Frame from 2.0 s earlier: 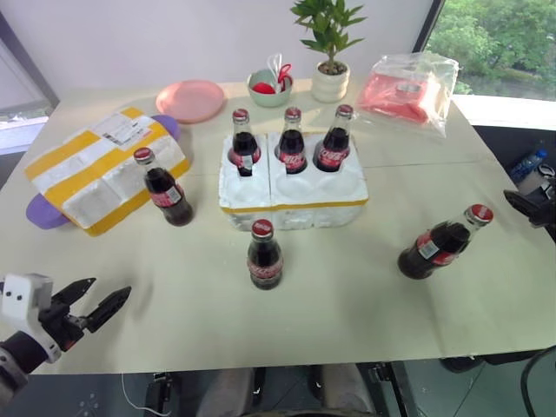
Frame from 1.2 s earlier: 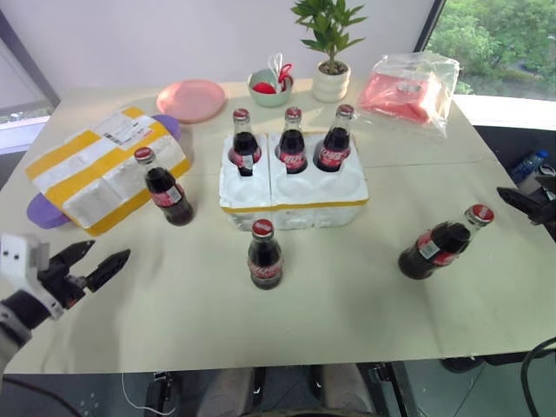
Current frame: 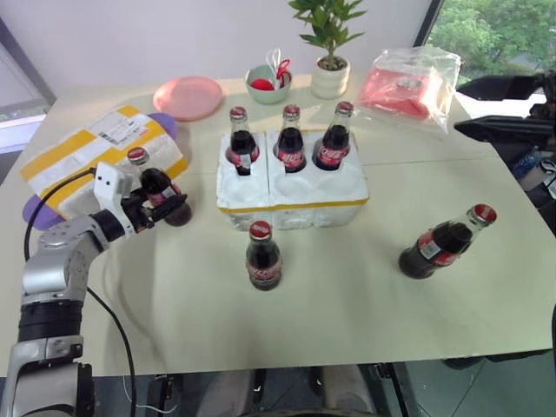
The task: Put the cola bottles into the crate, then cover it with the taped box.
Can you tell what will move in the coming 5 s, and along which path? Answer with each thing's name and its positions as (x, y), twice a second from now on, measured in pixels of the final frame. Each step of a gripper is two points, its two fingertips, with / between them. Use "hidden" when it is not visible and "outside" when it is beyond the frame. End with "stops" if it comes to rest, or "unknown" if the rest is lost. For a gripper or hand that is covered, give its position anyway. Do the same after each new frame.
glass cola bottle: (162, 189) (172, 139) (231, 144) (240, 162) (241, 174) stops
glass cola bottle: (264, 256) (264, 256) (264, 256) (264, 256) (264, 256) (264, 256) (264, 256) (264, 256) (261, 248) (257, 240) (268, 155)
left gripper: (159, 184)/(187, 195) (184, 142)/(205, 157) (241, 145)/(255, 170) (249, 161)/(261, 184) (241, 172)/(250, 203) (203, 201)/(207, 239) (237, 229)/(243, 274) (250, 242)/(254, 288) (255, 236)/(258, 273) (260, 230)/(263, 259) (265, 160)/(281, 182)
right gripper: (456, 89)/(453, 126) (447, 113)/(441, 147) (452, 117)/(438, 148) (451, 115)/(434, 143) (453, 110)/(434, 137) (451, 115)/(433, 141) (441, 120)/(435, 153) (440, 114)/(434, 147) (434, 114)/(428, 148) (427, 114)/(423, 149) (419, 115)/(416, 151)

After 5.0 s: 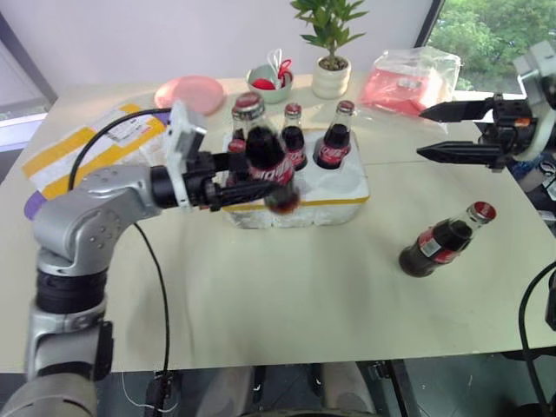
glass cola bottle: (268, 155) (295, 137) (295, 155) (296, 165) (299, 171) stops
glass cola bottle: (443, 243) (443, 243) (443, 243) (443, 243) (443, 243) (443, 243) (443, 243) (441, 243) (448, 242) (451, 237) (432, 182)
left gripper: (265, 160)/(281, 182) (290, 137)/(309, 157) (288, 155)/(309, 176) (274, 153)/(286, 184) (259, 148)/(259, 189) (271, 187)/(261, 229) (272, 188)/(262, 231) (274, 187)/(265, 230) (273, 183)/(267, 226) (273, 179)/(269, 222) (263, 177)/(265, 221)
right gripper: (419, 115)/(416, 151) (414, 114)/(409, 149) (414, 114)/(407, 147) (470, 99)/(454, 132) (540, 83)/(513, 116) (554, 217)/(534, 237) (486, 236)/(455, 258) (465, 236)/(436, 255) (459, 234)/(429, 248) (452, 227)/(425, 239) (423, 176)/(398, 188)

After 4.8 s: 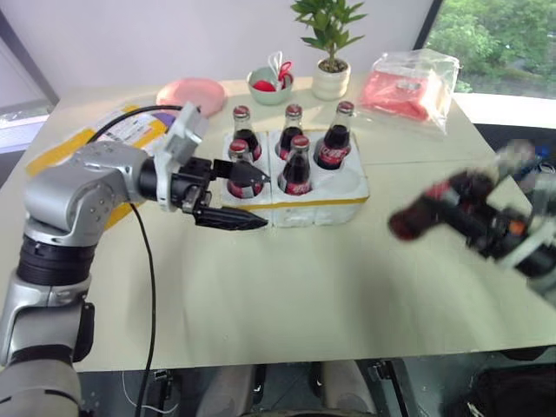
glass cola bottle: (457, 194) (395, 164) (360, 147) (353, 158) (347, 170) stops
white foam box with yellow tape: (108, 169) (108, 169) (108, 169) (108, 169) (108, 169) (108, 169) (108, 169) (115, 162) (117, 142) (115, 131) (146, 22)
left gripper: (270, 179)/(268, 222) (252, 175)/(259, 219) (240, 172)/(252, 216) (238, 171)/(252, 215) (217, 169)/(236, 208) (65, 219)/(94, 230) (37, 200)/(56, 219) (63, 195)/(74, 211) (54, 156)/(66, 172) (57, 154)/(68, 166) (44, 52)/(58, 68)
right gripper: (447, 188)/(420, 197) (388, 159)/(365, 173) (356, 142)/(335, 161) (351, 149)/(331, 172) (350, 152)/(334, 182) (425, 108)/(410, 144) (447, 108)/(437, 151) (480, 102)/(466, 145) (531, 124)/(525, 158) (547, 114)/(513, 140) (542, 117)/(508, 143)

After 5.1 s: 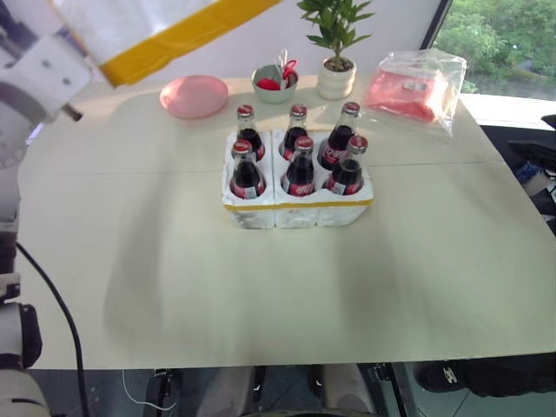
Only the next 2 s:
white foam box with yellow tape: (152, 0) (294, 91) (307, 128) (301, 144) (294, 145)
left gripper: (42, 31)/(56, 49) (183, 94)/(186, 111) (211, 119)/(210, 136) (200, 137)/(214, 178) (135, 149)/(150, 180)
right gripper: (541, 118)/(507, 143) (524, 135)/(493, 159) (509, 135)/(480, 162) (475, 143)/(452, 171) (450, 152)/(435, 183)

